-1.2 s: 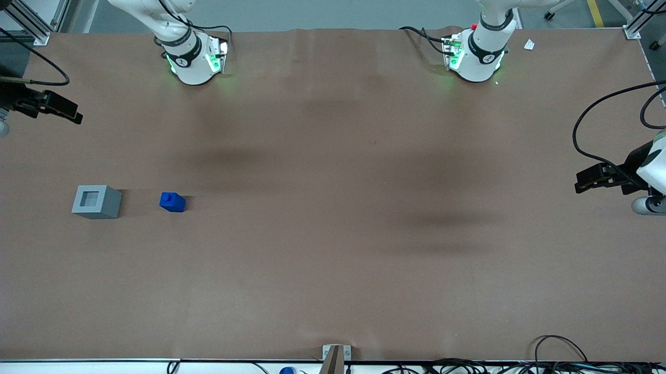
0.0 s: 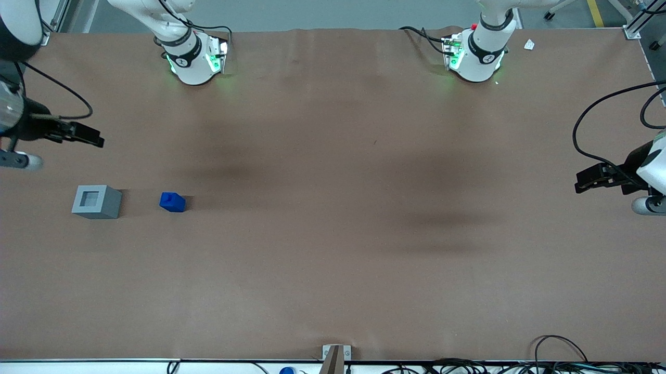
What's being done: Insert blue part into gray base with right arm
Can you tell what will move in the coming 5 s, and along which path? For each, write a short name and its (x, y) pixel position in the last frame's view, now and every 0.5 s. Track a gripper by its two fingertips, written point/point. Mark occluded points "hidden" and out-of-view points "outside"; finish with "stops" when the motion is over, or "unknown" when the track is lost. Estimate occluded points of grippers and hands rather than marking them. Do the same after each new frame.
blue part: (173, 202) (173, 202) (173, 202) (173, 202) (173, 202) (173, 202) (173, 203) (173, 204) (147, 203) (106, 195) (84, 192)
gripper: (66, 140)/(102, 144) (94, 165)/(127, 169) (130, 201)/(160, 202) (155, 203)/(182, 204) (154, 203)/(181, 203) (156, 201)/(183, 201) (163, 199)/(182, 199) (165, 200)/(179, 200) (141, 199)/(156, 199) (89, 191)/(104, 190) (74, 187)/(89, 187)

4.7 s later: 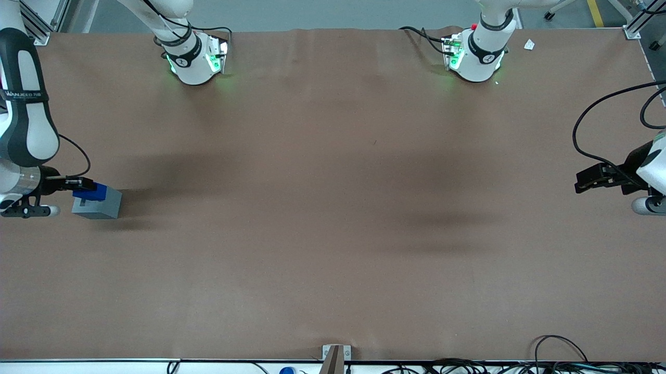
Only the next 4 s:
gripper: (81, 188)/(96, 188) (70, 188)/(85, 188) (70, 191)/(85, 191) (72, 192)/(87, 192) (72, 192)/(87, 192) (73, 196)/(88, 196) (68, 196)/(92, 196) (44, 189)/(75, 188) outside/(35, 159)

